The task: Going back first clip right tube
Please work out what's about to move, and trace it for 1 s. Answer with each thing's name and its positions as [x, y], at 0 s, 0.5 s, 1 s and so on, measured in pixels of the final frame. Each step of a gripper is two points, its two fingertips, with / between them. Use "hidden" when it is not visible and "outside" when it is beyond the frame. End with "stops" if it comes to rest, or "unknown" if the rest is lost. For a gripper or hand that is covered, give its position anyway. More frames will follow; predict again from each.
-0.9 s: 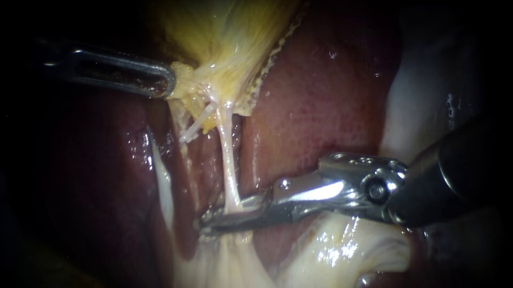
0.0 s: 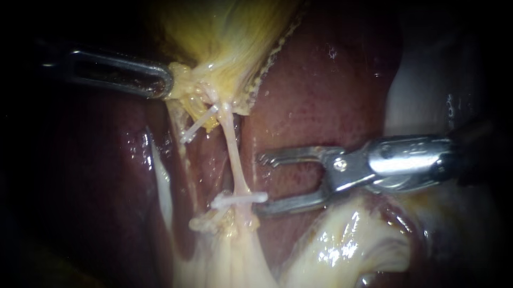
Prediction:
white surgical clip: [240, 199] [240, 199] [252, 201]
white surgical clip: [200, 123] [199, 123] [224, 134]
left gripper: [173, 85]/[172, 80] [172, 85]/[171, 81] [206, 102]/[204, 98]
right gripper: [260, 158]/[256, 210] [301, 134]/[300, 192] [306, 136]/[305, 194]

